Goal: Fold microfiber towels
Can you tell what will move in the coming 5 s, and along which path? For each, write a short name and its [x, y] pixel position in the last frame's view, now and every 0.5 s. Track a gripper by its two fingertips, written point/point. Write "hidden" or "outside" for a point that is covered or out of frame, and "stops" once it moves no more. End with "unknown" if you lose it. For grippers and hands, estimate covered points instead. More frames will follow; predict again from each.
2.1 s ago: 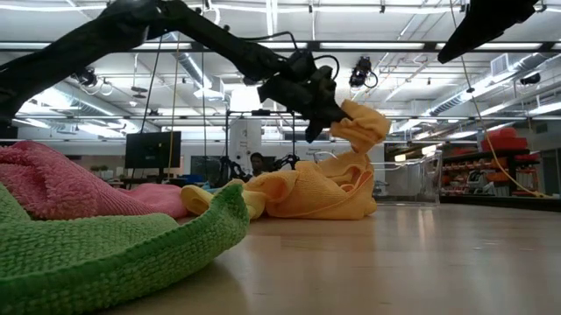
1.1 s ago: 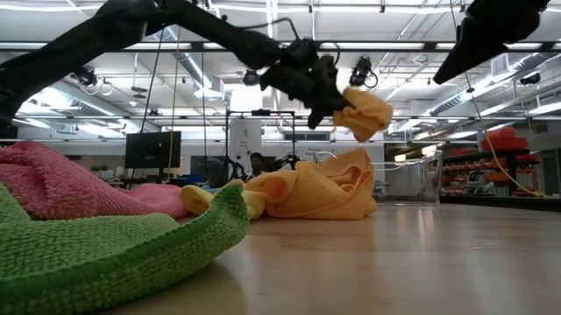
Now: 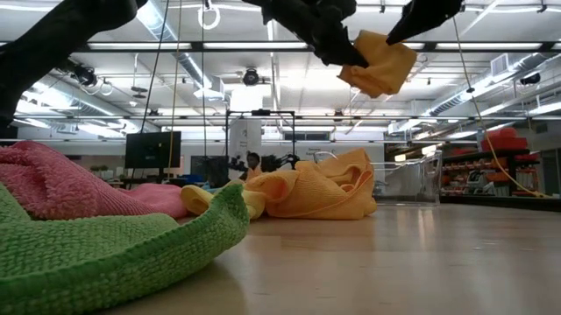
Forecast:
folded orange towel: [379, 64] [382, 59] [386, 64] [400, 92] [404, 124] [394, 145] [395, 160] [403, 167] [402, 163] [401, 176] [403, 180]
robot's left gripper: [366, 66]/[366, 66] [372, 59]/[372, 58] [359, 57]/[360, 55] [358, 72]/[358, 70] [372, 124]/[372, 124] [349, 130]/[349, 130] [309, 115]/[309, 115] [295, 104]/[295, 103] [293, 106]/[293, 106] [290, 110]/[289, 110] [285, 115]/[285, 114]
robot's right gripper: [387, 44]/[383, 46] [378, 72]/[373, 74] [379, 81]/[378, 81] [395, 107]/[396, 108] [406, 138]/[408, 138] [397, 159]/[397, 158] [399, 177]/[398, 176] [406, 179]/[405, 179] [408, 173]/[408, 175] [408, 182]/[408, 185] [413, 189]/[413, 195]

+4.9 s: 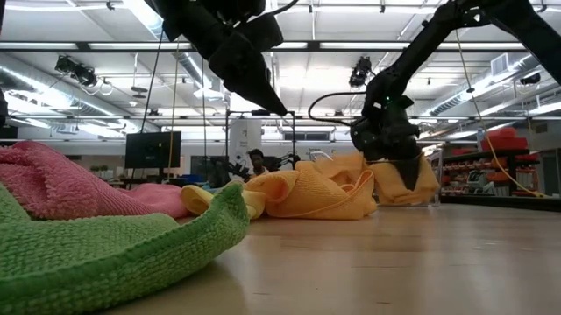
folded orange towel: [403, 180] [404, 181] [406, 183] [403, 186] [402, 188] [404, 190] stops
robot's left gripper: [285, 114]/[285, 114] [283, 116]/[283, 116] [277, 122]/[276, 121] stops
robot's right gripper: [412, 189]/[412, 194] [408, 181]/[412, 193] [396, 164]/[401, 170] [395, 175]/[399, 174] [392, 161]/[394, 161] [399, 197]/[401, 195] [399, 156]/[400, 157] [407, 171]/[407, 170] [401, 179]/[415, 180] [399, 190]/[412, 191] [402, 198]/[407, 197]

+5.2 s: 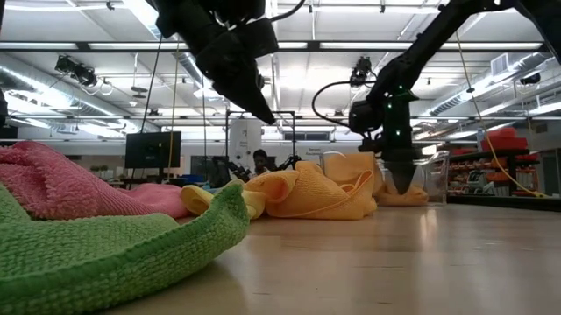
robot's left gripper: [273, 123]/[273, 122] [265, 128]/[265, 128] [265, 128]/[265, 128] [267, 127]/[267, 126] [268, 126]/[267, 126] [268, 126]/[267, 126] [268, 127]/[267, 126] [268, 126]/[267, 126] [266, 121]/[265, 121] [265, 120]/[265, 119] [278, 110]/[278, 110]
robot's right gripper: [404, 198]/[402, 196] [412, 196]/[401, 194] [407, 172]/[397, 169] [391, 175]/[385, 172] [404, 188]/[397, 184] [393, 155]/[392, 155] [361, 148]/[358, 151] [357, 180]/[357, 179] [352, 157]/[353, 157] [348, 148]/[349, 149] [348, 130]/[350, 134]

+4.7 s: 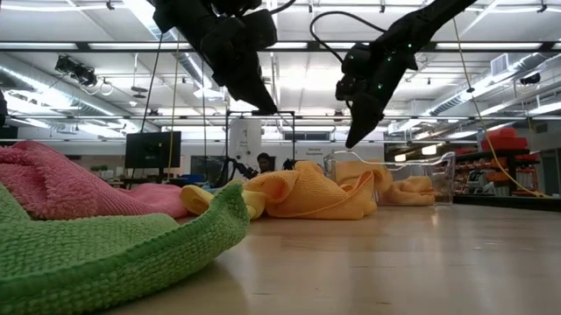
robot's left gripper: [275, 112]/[275, 112] [278, 110]/[278, 110] [279, 108]/[280, 108] [282, 104]/[283, 103] [294, 85]/[294, 83] [303, 72]/[304, 69] [341, 37]/[342, 36] outside outside [222, 124]/[222, 120] [271, 151]/[273, 154]
robot's right gripper: [348, 146]/[348, 147] [341, 119]/[341, 125] [337, 117]/[334, 125] [336, 119]/[330, 128] [310, 111]/[305, 119] [325, 123]/[321, 134] [408, 158]/[395, 170] [413, 166]/[402, 171] [468, 150]/[440, 152] [439, 128]/[413, 123] [380, 144]/[370, 136]

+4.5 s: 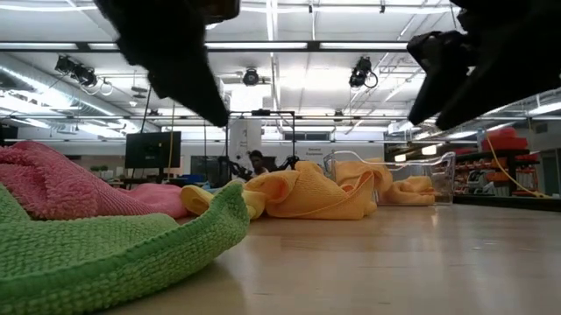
loose orange towel: [313, 192] [313, 191] [312, 190] [312, 190] [308, 188] [307, 185] [321, 177] [335, 168] [351, 143] [402, 101] [405, 99]
robot's left gripper: [222, 124]/[222, 120] [271, 151]/[273, 154] [265, 175]/[265, 194] [263, 175]/[263, 177] [248, 168]/[248, 169] [246, 167]/[246, 168] [247, 167]/[247, 167] [248, 163]/[248, 164] [272, 122]/[272, 122] outside outside
robot's right gripper: [439, 128]/[413, 123] [380, 144]/[370, 136] [397, 150]/[384, 143] [378, 143]/[366, 136] [375, 181]/[368, 174] [369, 183]/[362, 179] [379, 204]/[378, 204] [412, 137]/[411, 137] [415, 62]/[415, 62] outside outside

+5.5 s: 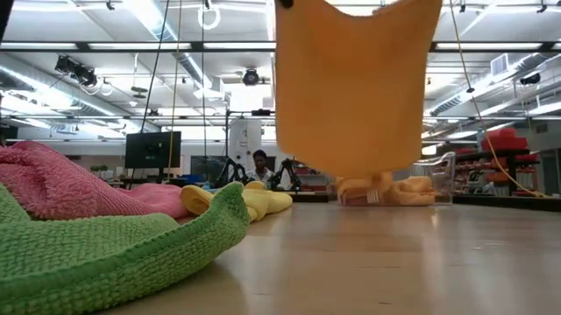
loose orange towel: [354, 86] [394, 137] [422, 188] [430, 218] [430, 225] [430, 225] [430, 225] [430, 225] [431, 224] [434, 223] [436, 222]
robot's left gripper: [289, 5]/[290, 5] [299, 69]/[299, 68] [401, 103]/[406, 101] [439, 81]/[487, 46] [426, 129]/[458, 121] [424, 131]/[452, 124] [421, 133]/[446, 128] stops
robot's right gripper: outside [548, 88]/[546, 89] outside outside outside outside outside outside outside outside outside

